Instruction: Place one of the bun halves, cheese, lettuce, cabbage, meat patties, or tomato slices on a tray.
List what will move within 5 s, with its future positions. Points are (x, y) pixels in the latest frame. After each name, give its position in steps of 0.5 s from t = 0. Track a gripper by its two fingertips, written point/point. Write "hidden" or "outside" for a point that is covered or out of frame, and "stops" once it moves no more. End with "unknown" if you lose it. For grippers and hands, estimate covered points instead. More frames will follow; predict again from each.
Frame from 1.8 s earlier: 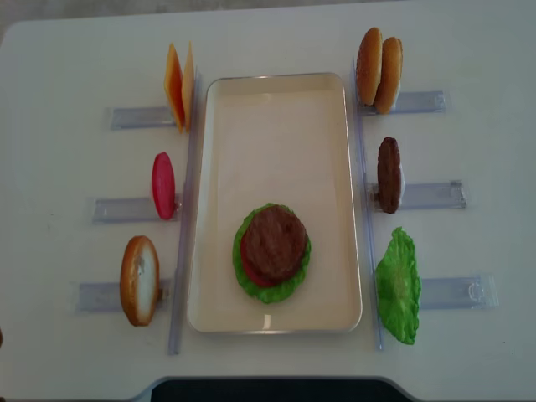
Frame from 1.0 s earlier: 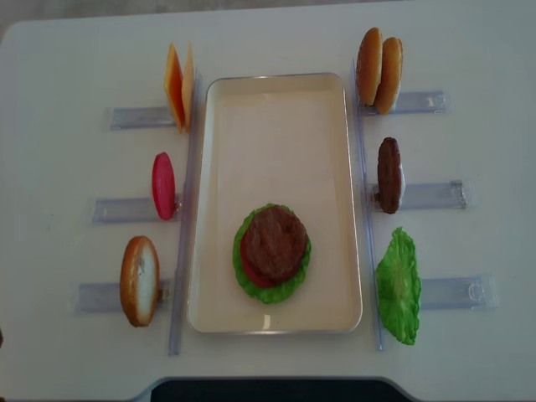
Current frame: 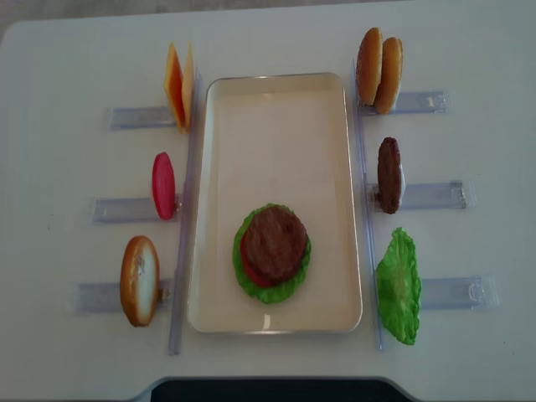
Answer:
orange cheese slice: (188, 87) (188, 87) (188, 87) (188, 87) (188, 87) (188, 87) (188, 87) (188, 87) (188, 84) (188, 65) (188, 45)
black robot gripper: outside outside (49, 45)/(71, 40) (83, 18)/(106, 13) (99, 20)/(128, 14) (130, 36)/(160, 32) (164, 55)/(193, 53) (178, 72)/(206, 74) (178, 84)/(204, 87) (181, 64)/(199, 66) (183, 44)/(194, 45)

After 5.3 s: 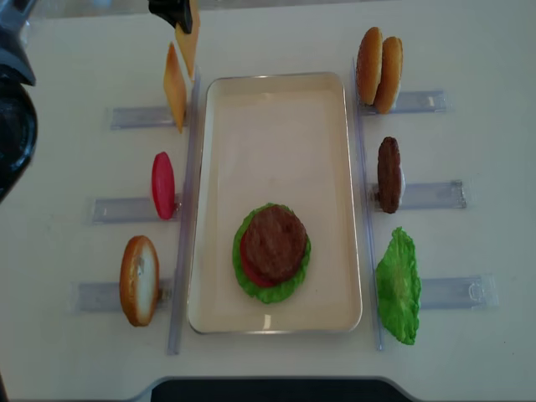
orange cheese slice: (188, 33) (174, 18) (129, 69) (102, 165) (133, 169) (201, 163) (256, 153) (265, 174) (266, 201) (272, 212) (276, 219)
black robot gripper: (185, 31)/(190, 32) (171, 17)/(176, 18) (122, 73)/(128, 73) (92, 177)/(99, 176) (123, 179)/(131, 178) (190, 173)/(199, 170) (243, 163)/(252, 158) (252, 182)/(261, 179) (255, 207)/(263, 205) (262, 216)/(269, 214) (265, 222)/(272, 220)

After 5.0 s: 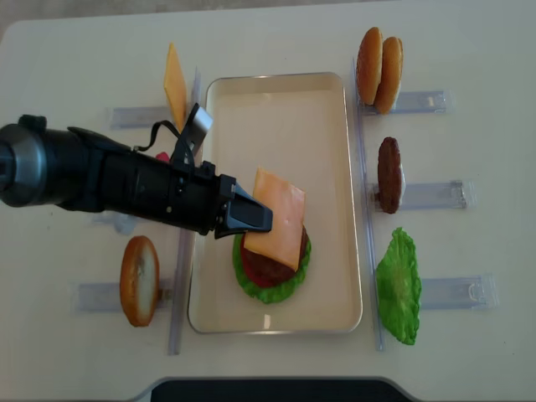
orange cheese slice: (276, 219) (277, 222) (279, 224) (279, 227) (279, 232) (278, 239) stops
black robot gripper: (265, 222)/(272, 220) (266, 224)/(274, 223) (268, 227)/(275, 226) (266, 231)/(278, 227) (260, 239)/(277, 229) (250, 252)/(268, 239) (207, 223)/(232, 213) (153, 182)/(186, 178) (100, 195)/(134, 189) (48, 215)/(82, 207) (14, 260)/(47, 243)

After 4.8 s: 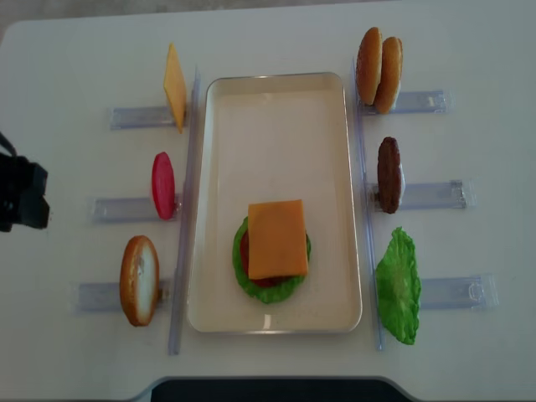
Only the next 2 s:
black robot gripper: (12, 229)/(47, 219) (18, 326)/(46, 294) (29, 367)/(30, 305) (15, 393)/(12, 311) (8, 400)/(7, 318)

